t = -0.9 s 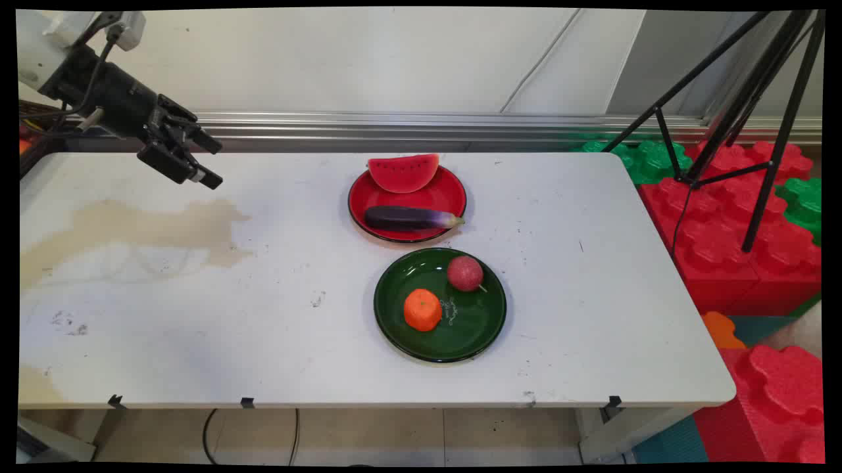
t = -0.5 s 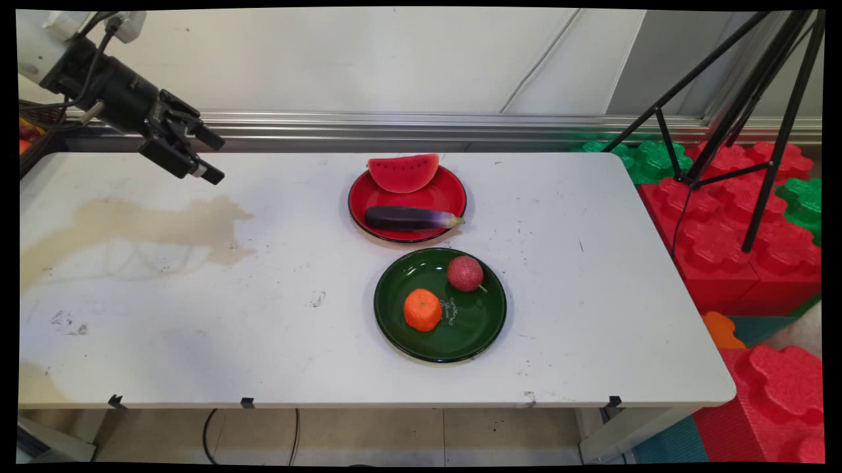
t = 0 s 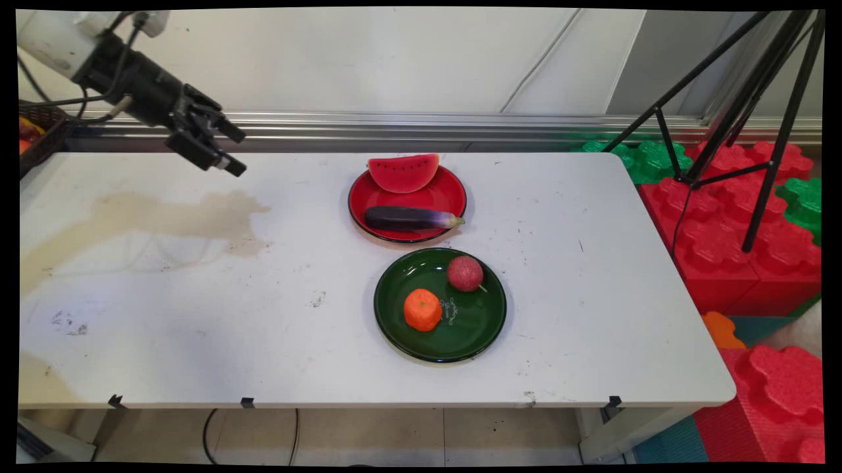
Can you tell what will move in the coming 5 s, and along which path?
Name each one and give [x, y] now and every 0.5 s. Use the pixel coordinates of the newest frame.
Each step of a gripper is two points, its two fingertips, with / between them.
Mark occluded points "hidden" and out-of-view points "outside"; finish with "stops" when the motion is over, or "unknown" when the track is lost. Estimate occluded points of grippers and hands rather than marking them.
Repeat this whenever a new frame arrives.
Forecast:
purple eggplant: [409, 218] [409, 218] [409, 218] [409, 218] [409, 218] [409, 218] [409, 218] [409, 218] [408, 215] [404, 207] [393, 189]
robot gripper: [242, 171]/[242, 138] [286, 176]/[285, 142] [321, 190]/[318, 156] [354, 206]/[350, 171] [384, 220]/[379, 184] [391, 222]/[391, 189] [396, 226]/[400, 193] [399, 228]/[404, 198] [399, 222]/[402, 204] [397, 214]/[397, 197] [387, 197]/[387, 181]

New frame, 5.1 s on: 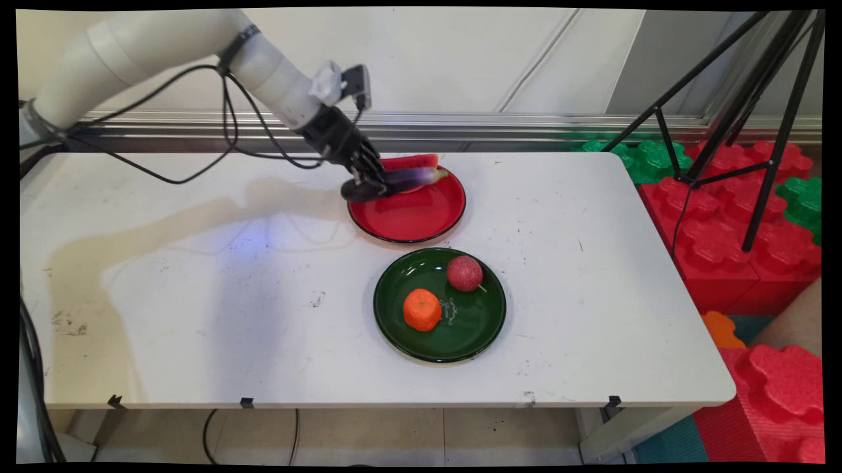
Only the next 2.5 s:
purple eggplant: [389, 183] [353, 171] [310, 177] [273, 200] [273, 215] [281, 228]
robot gripper: [383, 192]/[383, 176] [348, 180]/[348, 164] [303, 184]/[305, 168] [266, 208]/[268, 191] [268, 224]/[268, 206] [278, 237]/[277, 218]

